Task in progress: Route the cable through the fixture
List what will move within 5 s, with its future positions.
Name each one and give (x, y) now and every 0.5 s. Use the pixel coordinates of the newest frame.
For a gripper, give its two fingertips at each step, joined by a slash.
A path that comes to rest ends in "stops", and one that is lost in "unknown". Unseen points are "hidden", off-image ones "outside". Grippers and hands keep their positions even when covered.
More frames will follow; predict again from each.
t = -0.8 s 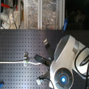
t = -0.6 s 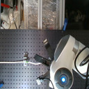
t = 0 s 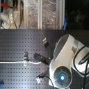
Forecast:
robot's right gripper: (53, 60)/(54, 59) (52, 57)/(52, 56) (50, 55)/(50, 54) (49, 55)/(49, 54) (49, 55)/(49, 54) (47, 55)/(47, 54) (47, 56)/(47, 55) (45, 56)/(45, 55) (45, 55)/(45, 55) (45, 56)/(45, 55) (44, 56)/(45, 55)

